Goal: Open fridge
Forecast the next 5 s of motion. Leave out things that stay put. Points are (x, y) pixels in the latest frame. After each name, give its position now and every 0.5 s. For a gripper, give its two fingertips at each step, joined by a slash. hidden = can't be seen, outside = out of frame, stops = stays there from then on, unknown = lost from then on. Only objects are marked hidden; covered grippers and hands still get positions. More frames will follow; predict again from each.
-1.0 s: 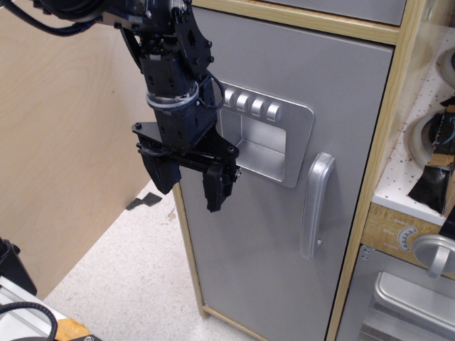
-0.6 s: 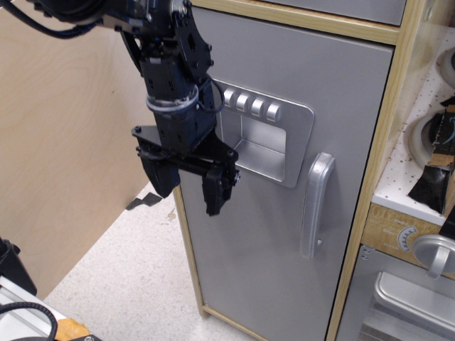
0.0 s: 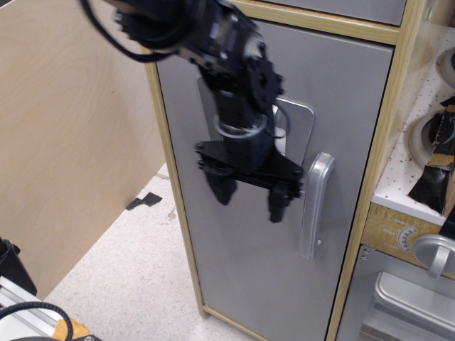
gray fridge door: (267, 169) (267, 169) (267, 169) (264, 171) (260, 173) (248, 180) (236, 185) (237, 185) (241, 183) (234, 186) (213, 192)
black robot gripper: (225, 205)/(275, 222) (271, 189)/(320, 207) (291, 184)/(339, 201) (293, 191)/(326, 202) (288, 202)/(313, 210) (271, 241)/(312, 253) (263, 290)/(326, 308) (332, 291)/(398, 312) (345, 247)/(403, 276) (329, 244)/(384, 279) (284, 264)/(343, 295)

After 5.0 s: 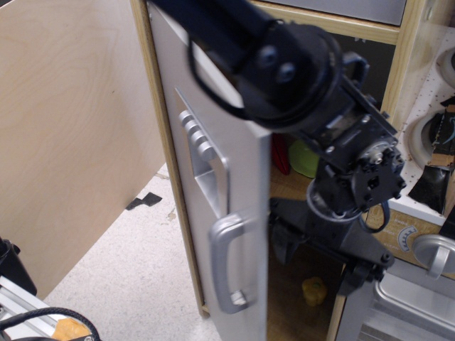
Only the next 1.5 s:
gray fridge door: (213, 192) (178, 197) (128, 197) (111, 191)
black robot gripper: (284, 264)/(343, 295) (214, 262)/(268, 290) (159, 256)/(206, 282) (132, 230)/(173, 255)

